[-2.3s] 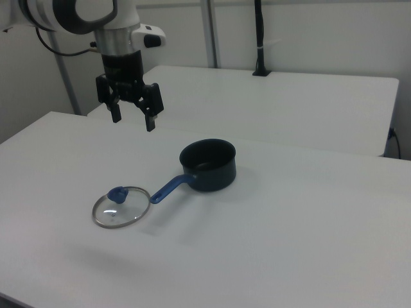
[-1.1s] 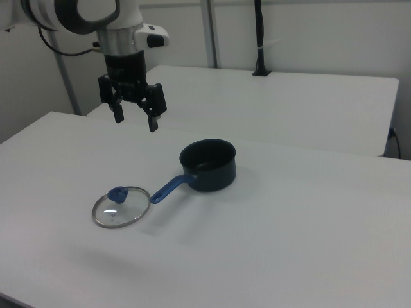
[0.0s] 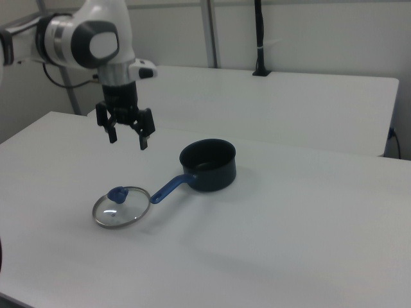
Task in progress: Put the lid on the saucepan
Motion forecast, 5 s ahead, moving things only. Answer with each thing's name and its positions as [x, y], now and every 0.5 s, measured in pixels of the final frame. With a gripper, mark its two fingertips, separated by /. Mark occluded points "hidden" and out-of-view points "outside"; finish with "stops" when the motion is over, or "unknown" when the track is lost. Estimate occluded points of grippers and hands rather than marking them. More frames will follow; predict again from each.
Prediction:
glass lid with blue knob: [121, 207] [121, 207] [121, 207] [121, 207] [121, 207] [121, 207] [122, 207] [122, 207] [123, 202] [126, 190] [130, 179]
gripper: [144, 148]/[116, 142] [134, 174]/[108, 169] [139, 189]/[114, 185] [133, 190]/[107, 186] [131, 194]/[106, 190] [129, 199]/[106, 196] [130, 200]/[108, 196] [128, 200]/[111, 197] [128, 200]/[111, 197] [120, 184]/[103, 181] [126, 169]/[108, 166]

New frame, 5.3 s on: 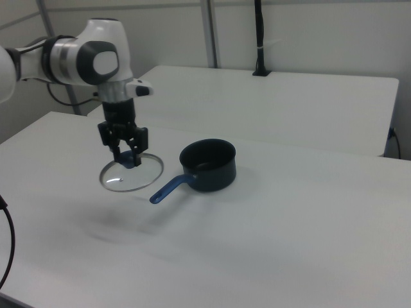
glass lid with blue knob: [132, 171] [157, 164] [170, 160] [182, 157] [192, 155] [197, 154] [199, 154] [200, 153] [201, 150] stops
gripper: [138, 165]/[120, 161] [163, 159]/[146, 154] [182, 149]/[169, 143] [189, 152]/[179, 144] [192, 152]/[186, 141] [196, 153]/[188, 143] [203, 149]/[193, 140] [203, 153]/[192, 144] [203, 150]/[193, 140] [204, 143]/[194, 134] [202, 145]/[193, 136]

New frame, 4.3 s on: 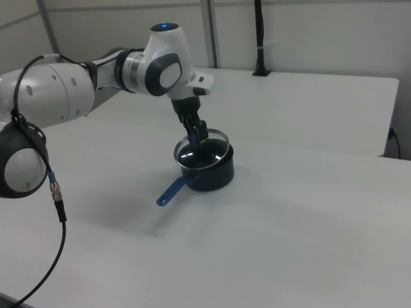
glass lid with blue knob: [202, 149] [200, 149] [199, 149] [197, 149] [195, 150] [193, 150] [193, 151] [193, 152] stops
dark saucepan with blue handle: [202, 167] [200, 167] [198, 166] [197, 166] [195, 166] [195, 166] stops
gripper: [203, 147]/[193, 137] [204, 144]/[195, 134] [201, 146]/[192, 137] [200, 147]/[190, 138] [196, 149]/[183, 137] [196, 150]/[183, 137] [197, 150]/[185, 139] [193, 151]/[184, 143] [192, 152]/[182, 142] [193, 149]/[180, 136] [171, 121]/[150, 112]

